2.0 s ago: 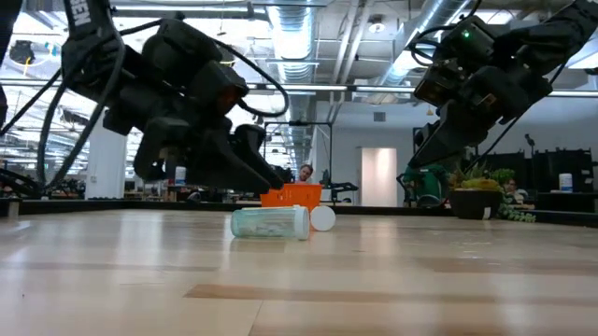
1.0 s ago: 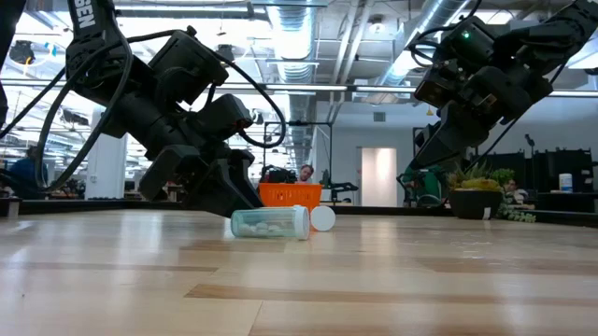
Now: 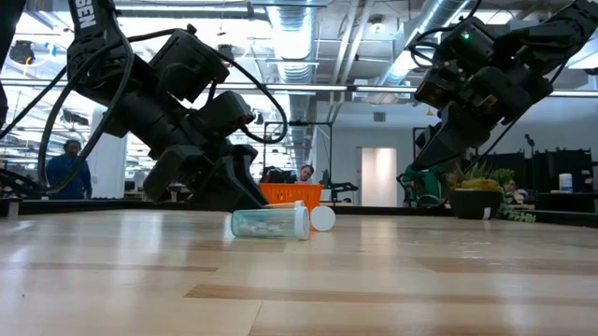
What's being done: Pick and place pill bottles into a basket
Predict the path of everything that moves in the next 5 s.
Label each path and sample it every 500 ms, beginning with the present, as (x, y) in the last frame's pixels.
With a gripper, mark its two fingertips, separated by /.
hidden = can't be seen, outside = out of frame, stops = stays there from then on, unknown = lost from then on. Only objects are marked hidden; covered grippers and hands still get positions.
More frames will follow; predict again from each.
orange pill bottle: (276, 214) (284, 204) (280, 161) (284, 147) (295, 170) (296, 174) hidden hidden hidden hidden hidden
robot's left gripper: (271, 215)/(266, 219) (279, 205)/(276, 210) (275, 142)/(275, 145) (280, 136)/(282, 137) (290, 172)/(292, 174) (288, 174)/(291, 177) (273, 182)/(272, 184) (226, 144)/(206, 135) (188, 112)/(160, 104) (190, 114)/(163, 111) (198, 127)/(164, 120)
robot's right gripper: (420, 164)/(413, 170) (420, 164)/(413, 170) (420, 164)/(413, 170) (415, 162)/(409, 168) (415, 163)/(409, 168) (416, 163)/(409, 169) (416, 164)/(410, 169) (401, 148)/(397, 156) (360, 133)/(359, 145) (355, 123)/(351, 129) (371, 125)/(361, 127)

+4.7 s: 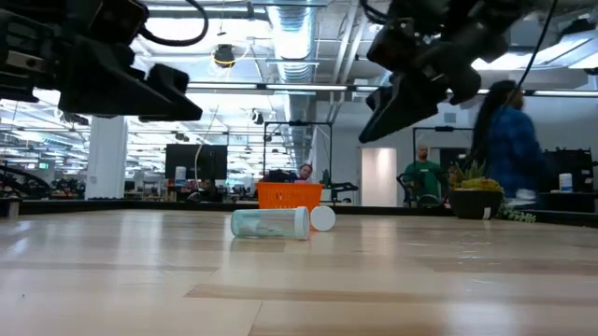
yellow pill bottle: (322, 218) (322, 218) (322, 218) (322, 218) (322, 218) (322, 218) (322, 218) (322, 218) (322, 218) (322, 218) (295, 219)
robot's left gripper: (201, 114)/(174, 110) (203, 128)/(171, 122) (204, 128)/(172, 122) (202, 132)/(170, 126) (197, 141)/(164, 136) (196, 141)/(163, 136) (196, 142)/(163, 136) stops
robot's right gripper: (369, 139)/(361, 141) (366, 146)/(355, 144) (353, 180)/(341, 176) (339, 184)/(324, 180) (342, 187)/(327, 184) (343, 189)/(324, 184) (334, 187)/(308, 179) (333, 194)/(307, 185) (341, 201)/(314, 193) (339, 207)/(312, 198) (343, 230)/(316, 222)

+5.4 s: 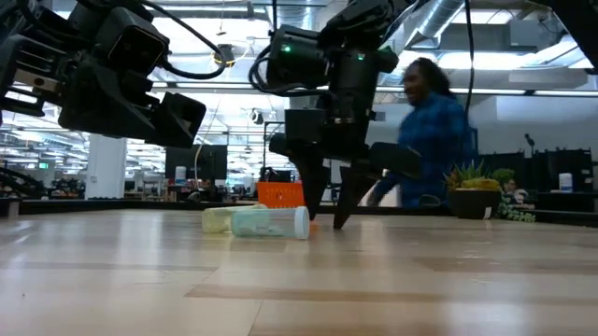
green pill bottle: (270, 223) (270, 223) (270, 223) (270, 223) (270, 223) (292, 226) stops
yellow pill bottle: (235, 219) (235, 219) (235, 219) (235, 219) (235, 219) (250, 220) (256, 213) (261, 205) (272, 189) (287, 170) (289, 172)
robot's left gripper: (189, 143)/(154, 136) (190, 146)/(155, 138) (191, 149)/(158, 142) (185, 146)/(153, 143) (180, 139)/(150, 136) (176, 143)/(146, 140) (176, 143)/(146, 140) (176, 143)/(146, 139) (177, 142)/(147, 138) (181, 135)/(152, 131) (182, 134)/(153, 130)
robot's right gripper: (334, 232)/(310, 224) (293, 192)/(270, 184) (273, 186)/(248, 177) (270, 204)/(245, 197) (265, 197)/(240, 191) (268, 225)/(242, 220) (265, 223)/(249, 220) (272, 216)/(258, 214) (282, 187)/(274, 181) (300, 173)/(294, 167) (297, 173)/(293, 167)

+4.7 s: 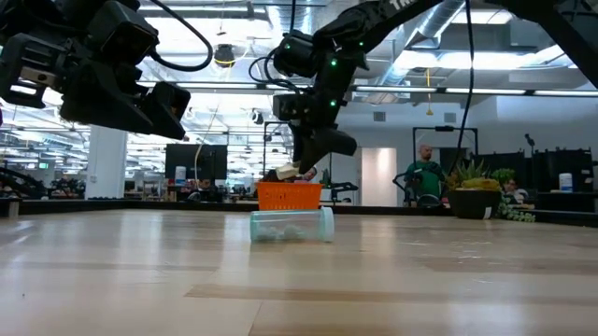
green pill bottle: (292, 226) (292, 226) (292, 226) (292, 226) (292, 226) (292, 226) (292, 226) (292, 226) (292, 226) (297, 213) (305, 192)
robot's left gripper: (181, 135)/(152, 131) (182, 134)/(153, 130) (182, 134)/(153, 130) (185, 128)/(156, 123) (217, 109)/(196, 106) (252, 158)/(234, 161) (296, 146)/(283, 144) (292, 154)/(289, 146) (293, 207)/(291, 206) (283, 237)/(279, 239) (284, 234)/(281, 234)
robot's right gripper: (300, 173)/(295, 168) (296, 172)/(292, 167) (297, 173)/(291, 166) (311, 156)/(306, 153) (328, 120)/(325, 136) (356, 76)/(352, 95) (420, 79)/(414, 93) (442, 103)/(436, 117) (448, 106)/(441, 119) stops

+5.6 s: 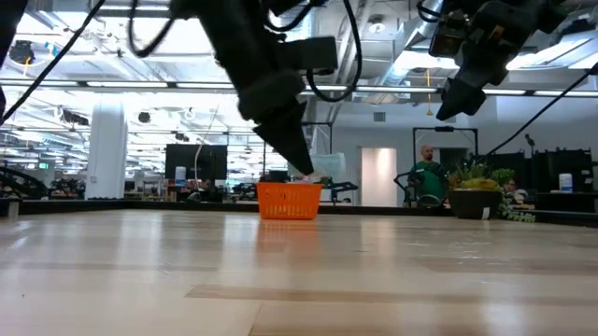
green pill bottle: (316, 166) (300, 169) (285, 173) hidden hidden hidden hidden hidden hidden hidden hidden
robot's left gripper: (308, 172)/(309, 174) (275, 167)/(276, 171) (275, 172)/(276, 176) (277, 177)/(279, 179) (279, 174)/(280, 179) (315, 94)/(319, 90) (239, 44)/(236, 33) (183, 61)/(175, 49) (172, 88)/(166, 78) stops
robot's right gripper: (445, 106)/(438, 119) (444, 108)/(438, 120) (444, 108)/(437, 120) (444, 108)/(437, 120) (442, 107)/(435, 119) (404, 36)/(394, 51) outside/(416, 11) (461, 14)/(447, 32) (513, 4)/(492, 22) outside/(512, 1) (515, 33)/(488, 51)

